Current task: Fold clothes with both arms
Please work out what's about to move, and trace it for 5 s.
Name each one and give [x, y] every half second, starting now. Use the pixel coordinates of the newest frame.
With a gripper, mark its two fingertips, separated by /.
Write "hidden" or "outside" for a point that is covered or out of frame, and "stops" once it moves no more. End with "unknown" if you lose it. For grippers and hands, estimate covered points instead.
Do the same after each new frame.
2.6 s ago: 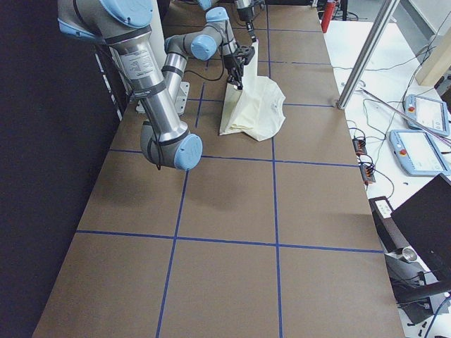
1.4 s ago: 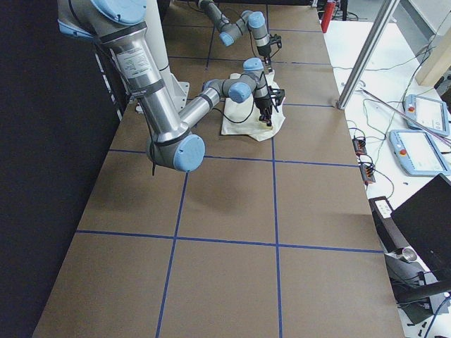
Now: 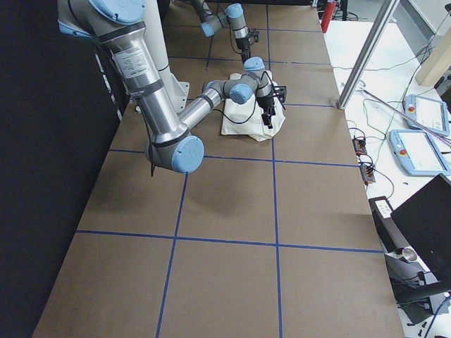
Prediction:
cream shirt: [253, 108] [253, 108] [253, 107] [253, 105] [256, 102] [269, 96] [278, 92] stops
robot's left gripper: [245, 66]/[243, 71] [235, 73]/[234, 77] [233, 77]/[232, 79] [232, 78]/[232, 78] [254, 68]/[254, 68] [293, 68]/[293, 68] [304, 70]/[304, 70] [299, 60]/[297, 67] [293, 56]/[290, 62] stops
robot's right gripper: [274, 116]/[271, 128] [274, 115]/[271, 127] [274, 115]/[271, 128] [274, 116]/[271, 128] [273, 116]/[271, 128] [273, 115]/[271, 127] [271, 110]/[268, 123] [269, 103]/[266, 115] [267, 99]/[264, 109] [265, 106]/[262, 112] [262, 108]/[260, 114]

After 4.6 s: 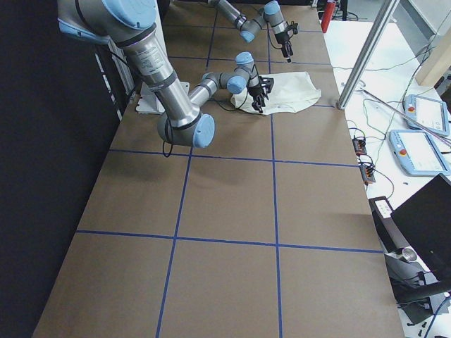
cream shirt: [278, 92] [278, 92] [276, 94] [270, 100] [266, 103] [263, 105] stops
robot's right gripper: [264, 107]/[261, 113] [262, 109]/[260, 113] [261, 112]/[261, 112] [252, 115]/[252, 116] [240, 120]/[240, 120] [237, 118]/[236, 119] [227, 103]/[227, 113] [217, 101]/[220, 110] [215, 103]/[220, 109] [213, 106]/[217, 111] [215, 108]/[217, 111]

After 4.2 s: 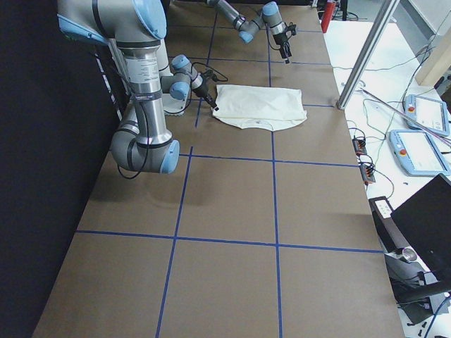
robot's left gripper: [290, 57]/[288, 63] [290, 57]/[288, 63] [290, 57]/[288, 63] [290, 57]/[288, 63] [290, 57]/[288, 64] [289, 58]/[287, 64] [288, 57]/[286, 63] [265, 65]/[264, 68] [233, 73]/[234, 75] [221, 83]/[224, 84] [217, 86]/[221, 87]
robot's right gripper: [214, 104]/[218, 110] [213, 107]/[217, 111] [217, 109]/[217, 110] [222, 107]/[222, 107] [218, 116]/[218, 117] [211, 119]/[211, 119] [215, 105]/[214, 114] [223, 93]/[219, 109] [227, 92]/[223, 108] stops

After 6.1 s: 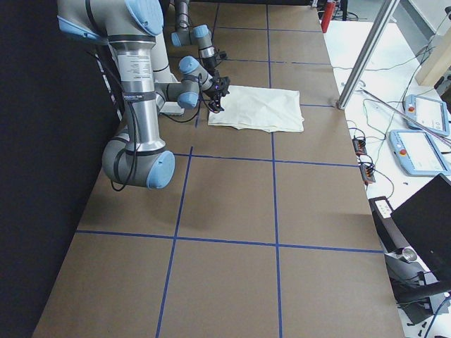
robot's right gripper: [229, 94]/[224, 110] [229, 95]/[224, 110] [229, 96]/[223, 111] [227, 97]/[220, 111] [219, 101]/[211, 112] [217, 109]/[209, 119] [217, 111]/[209, 122] [218, 110]/[210, 120] [219, 111]/[212, 119] [219, 113]/[217, 115] [220, 112]/[220, 112]

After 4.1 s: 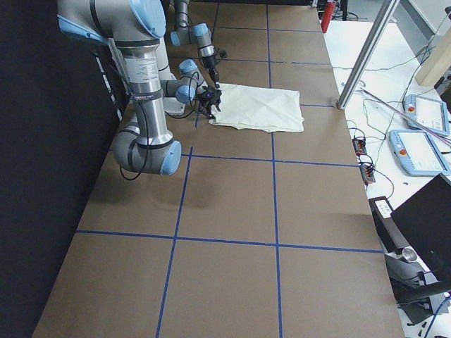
cream shirt: [256, 108] [256, 107] [256, 106] [249, 102] [237, 96] [235, 96] [240, 98] [244, 99] stops
robot's left gripper: [218, 88]/[219, 88] [218, 88]/[219, 88] [218, 87]/[218, 87] [212, 68]/[212, 68] [206, 53]/[206, 53] [225, 56]/[225, 56] [241, 62]/[241, 62] [248, 72]/[248, 72] [250, 77]/[250, 77] [252, 71]/[253, 75] [255, 64]/[254, 71]
robot's right gripper: [220, 110]/[213, 119] [219, 113]/[217, 115] [221, 110]/[221, 110] [217, 95]/[217, 95] [207, 82]/[206, 82] [228, 84]/[228, 84] [247, 93]/[247, 93] [253, 105]/[252, 106] [255, 109]/[254, 109] [260, 103]/[254, 111] [250, 93]/[246, 105]

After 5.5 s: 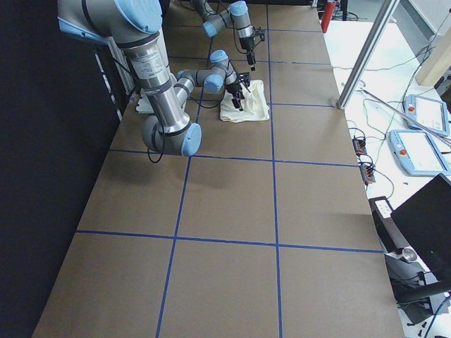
robot's left gripper: [255, 64]/[254, 71] [254, 64]/[254, 71] [254, 65]/[253, 71] [252, 67]/[248, 71] [249, 72]/[240, 74] [247, 75]/[236, 77] [241, 77]/[229, 76] [236, 81]/[225, 80] [235, 82]/[226, 81] [230, 80]/[230, 80] [227, 77]/[227, 77]
robot's right gripper: [243, 99]/[242, 110] [259, 106]/[257, 116] [275, 109]/[274, 120] stops

